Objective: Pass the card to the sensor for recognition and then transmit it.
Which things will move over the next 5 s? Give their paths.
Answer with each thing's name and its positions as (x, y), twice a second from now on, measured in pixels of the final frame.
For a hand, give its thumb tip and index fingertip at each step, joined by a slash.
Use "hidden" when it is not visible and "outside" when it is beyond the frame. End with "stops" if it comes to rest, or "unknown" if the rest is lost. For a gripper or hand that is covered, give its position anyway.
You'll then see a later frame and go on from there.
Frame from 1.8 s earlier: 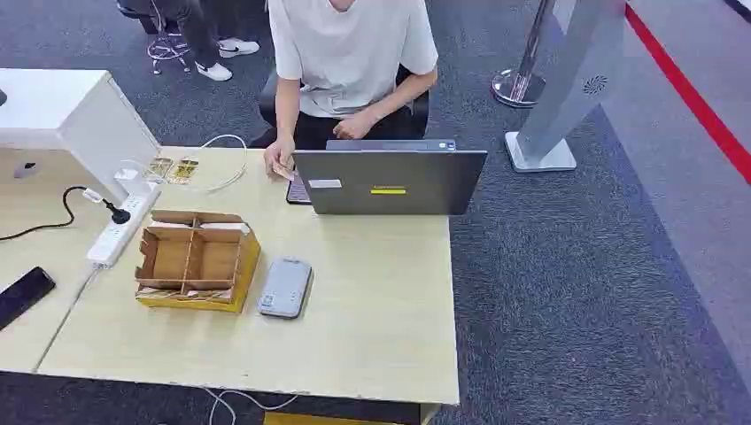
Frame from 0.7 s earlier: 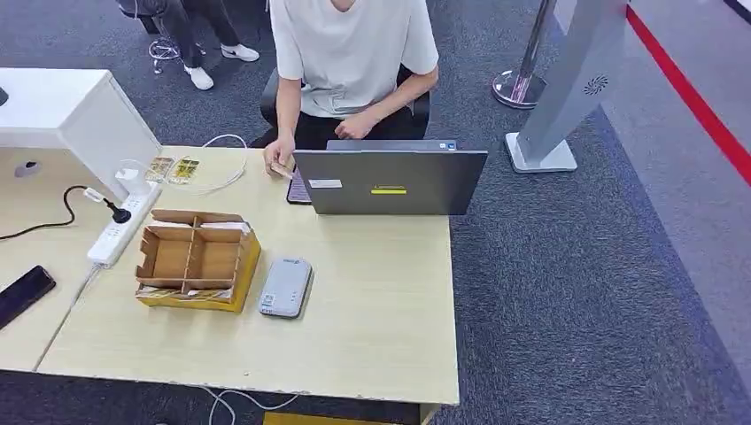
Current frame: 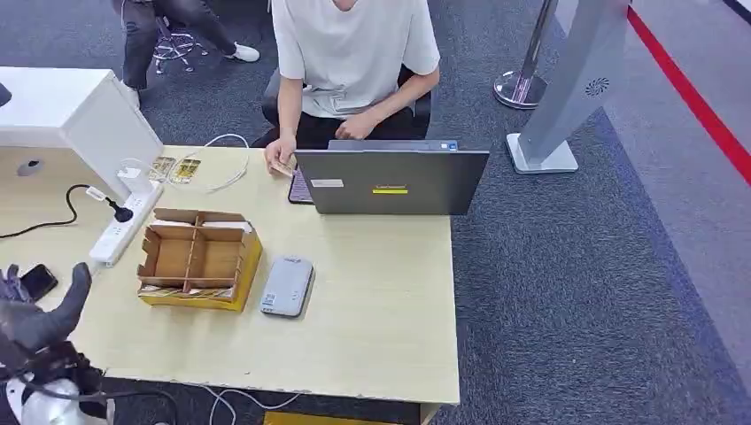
gold card: (283, 171) (257, 162) (199, 167) (199, 183) (215, 187) (230, 192) (242, 195) hidden hidden hidden hidden
robot hand: (81, 267)/(13, 268) (208, 174)/(180, 96) (201, 186)/(183, 107) (204, 194)/(190, 116) (218, 196)/(209, 141) (233, 199)/(229, 166) (246, 205)/(247, 190) (257, 226)/(259, 212) (268, 247)/(271, 234) (276, 269)/(281, 256) (281, 250)/(285, 235)
human hand on the left: (286, 163)/(278, 175) (257, 155)/(258, 167) (208, 150)/(216, 162) (208, 168)/(217, 174) (237, 162)/(242, 170) (266, 157)/(267, 167) (289, 153)/(286, 164) (289, 153)/(287, 165) (290, 153)/(287, 165) (291, 153)/(288, 166) (284, 151)/(284, 165)

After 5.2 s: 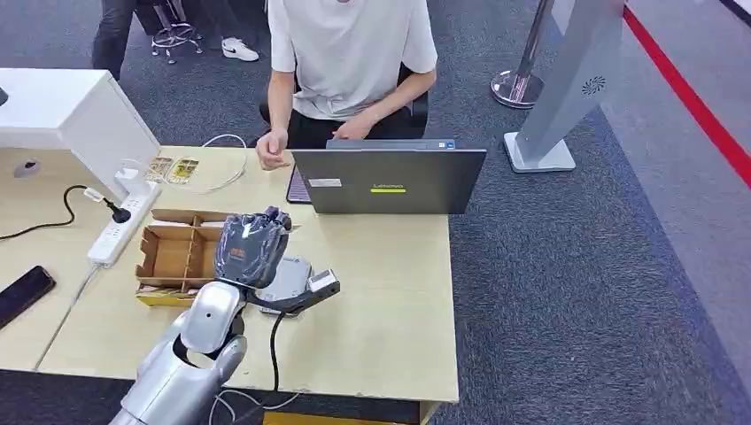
gold card: hidden hidden (233, 155) (240, 201) (248, 259) (253, 294) hidden hidden hidden (204, 294) (204, 294)
yellow patterned card: (184, 170) hidden hidden hidden hidden (184, 170) (184, 170) (184, 170) (184, 170) (191, 170) (208, 169)
robot hand: (283, 231)/(285, 216) (261, 202)/(261, 185) (239, 173)/(237, 154) (246, 190)/(240, 157) (259, 220)/(250, 167) (270, 257)/(257, 195) (267, 307)/(254, 247) (241, 339)/(232, 278) (199, 341)/(193, 280) (180, 332)/(174, 269) (194, 304)/(184, 239)
human hand on the left: (279, 150)/(282, 163) (247, 141)/(258, 157) (214, 131)/(235, 151) (231, 171)/(239, 196) (260, 223)/(251, 252) (276, 260)/(258, 290) (266, 227)/(255, 249) (248, 160)/(241, 175) (230, 151)/(215, 163) (222, 147)/(204, 158) (230, 149)/(216, 162)
human hand on the right: (334, 133)/(341, 141) (335, 133)/(343, 141) (337, 134)/(344, 141) (336, 134)/(343, 141) (335, 134)/(342, 141) (334, 134)/(341, 141) (333, 134)/(340, 142) (334, 134)/(340, 142) (343, 138)/(347, 146) (349, 140)/(352, 148) (349, 140)/(352, 148)

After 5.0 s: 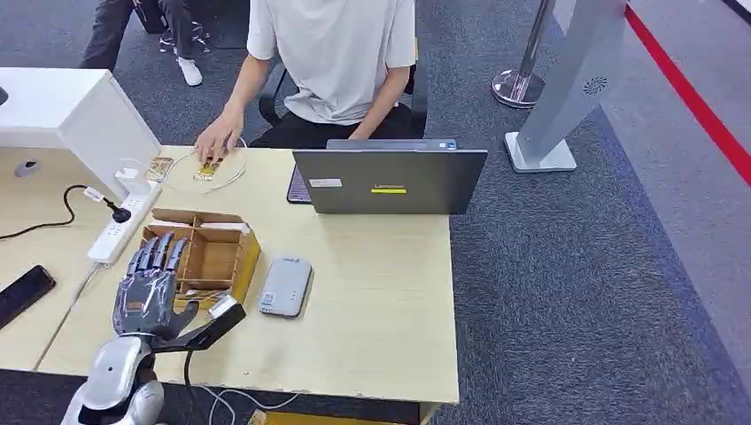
gold card: (204, 294) (204, 294) (204, 294) (204, 294) (203, 291) (202, 288) (201, 285) (199, 232) (173, 117) (160, 99) (177, 152)
yellow patterned card: (208, 169) (239, 173) (251, 169) stops
white charging cable: (202, 168) (204, 168) (207, 166) (199, 161) (203, 157) (207, 152) stops
robot hand: (194, 304)/(184, 239) (207, 303)/(197, 238) (204, 305)/(192, 241) (203, 308)/(191, 244) (200, 302)/(191, 254) (197, 296)/(190, 264) (194, 290)/(190, 274) (188, 237)/(188, 223) (162, 123)/(157, 106) (151, 103)/(143, 85) (139, 130)/(122, 93)
human hand on the left: (230, 149)/(216, 162) (263, 149)/(248, 167) (261, 146)/(250, 155) (218, 140)/(210, 143) (257, 138)/(248, 144) (296, 137)/(287, 146) (334, 135)/(325, 147) (307, 136)/(309, 147) (191, 119)/(202, 157) (171, 95)/(161, 115) (183, 142)/(175, 160)

